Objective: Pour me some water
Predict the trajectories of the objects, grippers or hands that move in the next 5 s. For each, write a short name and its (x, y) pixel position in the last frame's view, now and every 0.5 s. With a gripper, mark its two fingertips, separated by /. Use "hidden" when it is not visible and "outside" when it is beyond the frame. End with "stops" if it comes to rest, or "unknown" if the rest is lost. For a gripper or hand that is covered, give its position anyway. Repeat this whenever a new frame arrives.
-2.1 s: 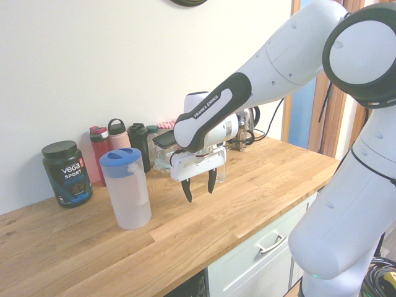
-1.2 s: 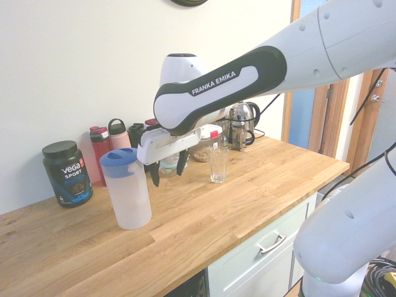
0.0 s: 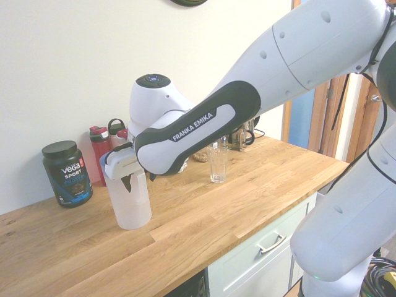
translucent pitcher with blue lid: (126, 189) (126, 189) (126, 188) (125, 186) (156, 149) (188, 111) (215, 107) (239, 108) (245, 118) (260, 135) (255, 142)
robot gripper: (130, 192)/(152, 181) (130, 188)/(147, 177) (132, 185)/(142, 178) (134, 182)/(138, 179) (170, 140)/(172, 137) (207, 96)/(209, 94) (234, 93)/(235, 91) (256, 95)/(257, 93) (262, 104)/(262, 102) (275, 120)/(274, 118) (269, 127)/(269, 125)

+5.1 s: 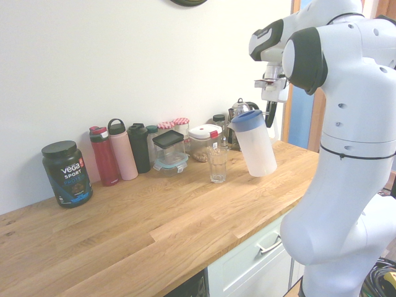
translucent pitcher with blue lid: (254, 143) (248, 138) (252, 136) (250, 141) (251, 138) (248, 134) (227, 125) (179, 144) (140, 173) (134, 183) (132, 189)
robot gripper: (269, 127)/(268, 126) (259, 122)/(258, 120) (259, 121)/(258, 119) (256, 126)/(255, 124) (257, 125)/(256, 123) (256, 121)/(256, 119) (240, 108)/(242, 106) (196, 129)/(199, 127) (155, 167)/(159, 164) (145, 186)/(149, 182) (142, 193)/(145, 190)

